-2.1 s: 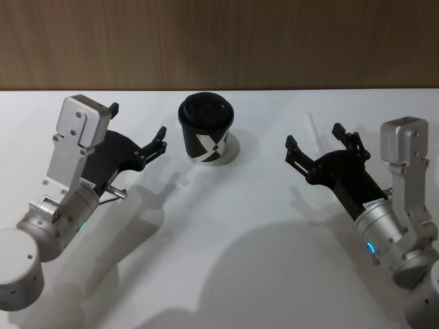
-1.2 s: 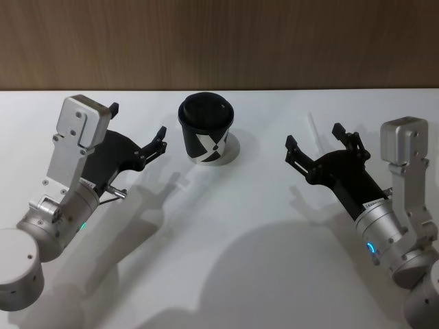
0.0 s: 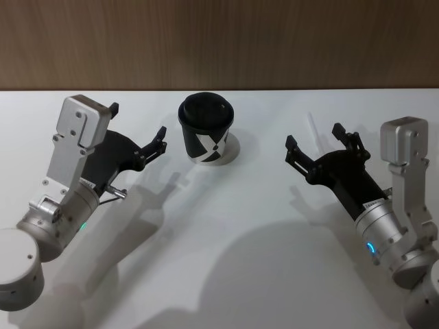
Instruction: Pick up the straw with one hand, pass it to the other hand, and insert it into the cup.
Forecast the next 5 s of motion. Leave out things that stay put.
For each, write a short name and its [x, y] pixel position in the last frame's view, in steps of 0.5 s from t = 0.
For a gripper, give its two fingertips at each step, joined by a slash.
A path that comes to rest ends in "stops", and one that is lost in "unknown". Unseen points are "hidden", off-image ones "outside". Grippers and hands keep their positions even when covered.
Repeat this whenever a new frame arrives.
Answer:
robot's right gripper: [291, 139]/[336, 126] [292, 139]/[338, 126] [296, 147]/[341, 136] [301, 154]/[345, 145] [303, 162]/[346, 153] [305, 170]/[347, 160] [309, 175]/[350, 165] [311, 178]/[353, 167] [312, 179]/[353, 168] [319, 177]/[346, 170] [330, 175]/[337, 174]

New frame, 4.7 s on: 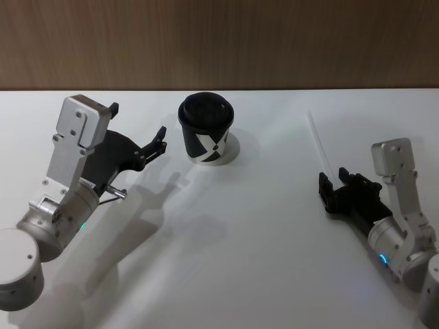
white plastic straw: [322, 149] [317, 149] [317, 140] [322, 114] [318, 85] [301, 69] [277, 63] [270, 62] [265, 61] stops
robot's left gripper: [116, 105]/[162, 129] [116, 105]/[162, 129] [116, 105]/[162, 129] [116, 105]/[162, 129] [116, 105]/[162, 129] [116, 105]/[162, 129] [116, 105]/[162, 129] [120, 100]/[165, 124] [118, 79]/[164, 101] [119, 51]/[163, 65] [141, 26]/[175, 27]
robot's right gripper: [324, 176]/[342, 171] [333, 175]/[335, 175] [336, 169]/[337, 169] [343, 146]/[345, 146] [343, 123]/[344, 122] [331, 113]/[333, 113] [312, 110]/[314, 109] [305, 110]/[306, 108] stops

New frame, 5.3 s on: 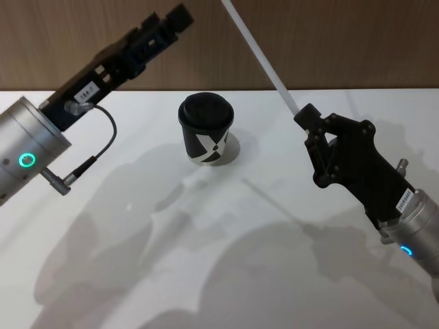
white plastic straw: [264, 60] [264, 60] [264, 60] [264, 60] [264, 60] [264, 60] [262, 61] [259, 63] [256, 65] [241, 58] [215, 41]
robot's left gripper: [161, 18]/[187, 11] [212, 21]/[227, 3] [242, 32]/[255, 10] [251, 39]/[265, 16] [259, 39]/[273, 19] [264, 35]/[272, 25] [264, 34]/[266, 32] [264, 35]/[264, 34] [258, 34]/[259, 34] [239, 22]/[240, 22] [215, 6]/[217, 7]
robot's right gripper: [302, 109]/[303, 108] [302, 109]/[303, 108] [302, 109]/[303, 108] [302, 109]/[303, 108] [302, 109]/[303, 108] [302, 109]/[303, 108] [302, 109]/[303, 108] [296, 112]/[305, 101] [285, 120]/[312, 91] [280, 128]/[319, 86] [280, 128]/[319, 86]

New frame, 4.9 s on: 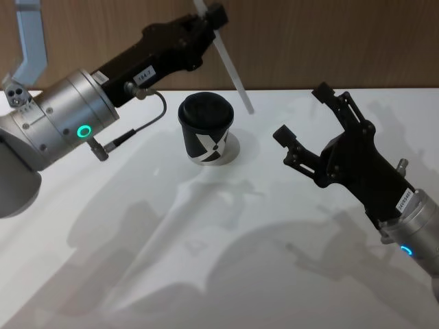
white plastic straw: [219, 45] [196, 29] [195, 27] [199, 32] [203, 38] [206, 42] [209, 47] [212, 51] [214, 52] [223, 86] [226, 96]
robot's left gripper: [219, 9]/[220, 9] outside outside/[203, 1] [205, 9]/[207, 10] [210, 16]/[212, 17] [213, 22]/[215, 23] [216, 29]/[218, 30] [219, 34]/[221, 35] [222, 34]/[223, 35] [219, 29]/[233, 37] [210, 25]/[244, 45]

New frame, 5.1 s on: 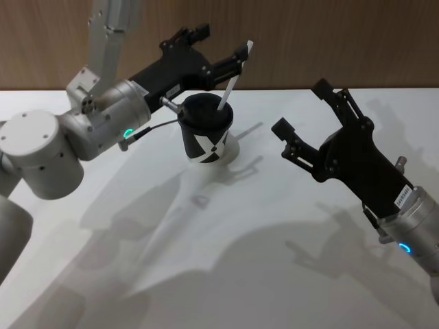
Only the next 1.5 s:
robot's left gripper: [208, 27]/[245, 49] [192, 54]/[229, 84] [181, 74]/[216, 107] [179, 81]/[213, 115]
robot's right gripper: [278, 120]/[318, 82] [269, 106]/[311, 81] [259, 103]/[304, 84] [257, 102]/[302, 85]

